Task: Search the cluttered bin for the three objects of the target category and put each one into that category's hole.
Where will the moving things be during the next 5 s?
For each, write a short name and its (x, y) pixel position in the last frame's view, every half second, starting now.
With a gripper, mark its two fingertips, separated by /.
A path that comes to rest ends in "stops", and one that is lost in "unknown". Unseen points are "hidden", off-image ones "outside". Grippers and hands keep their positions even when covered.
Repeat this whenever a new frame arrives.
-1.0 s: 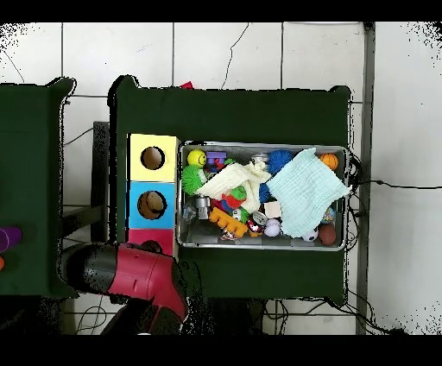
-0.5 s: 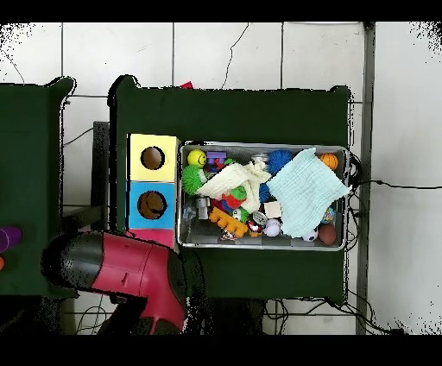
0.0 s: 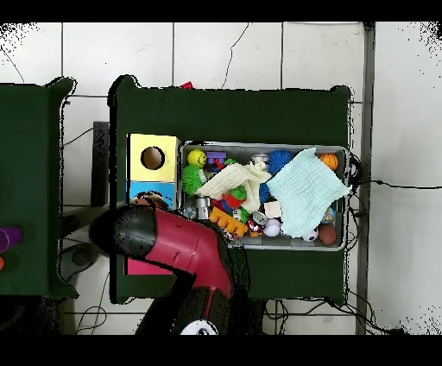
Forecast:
gripper: (156, 205)/(170, 213) (208, 176)/(220, 185) (230, 188)/(241, 195) (230, 190)/(242, 195) (235, 189)/(247, 194) (258, 188)/(270, 192) (270, 175)/(283, 179) (275, 162)/(288, 166) (276, 158)/(288, 162) (276, 162)/(288, 165) (287, 181)/(300, 184)

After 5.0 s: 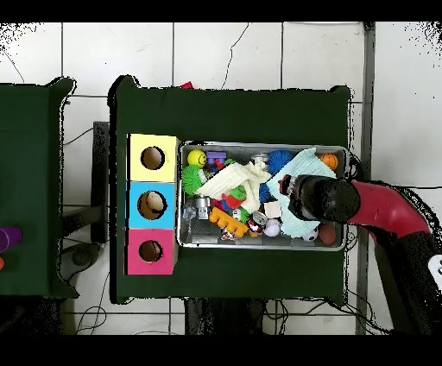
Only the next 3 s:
gripper: (287, 181)/(300, 185) (301, 200)/(314, 205) (288, 201)/(301, 204) (276, 205)/(289, 208) (277, 204)/(289, 206) (283, 200)/(295, 203) (293, 197)/(305, 200)

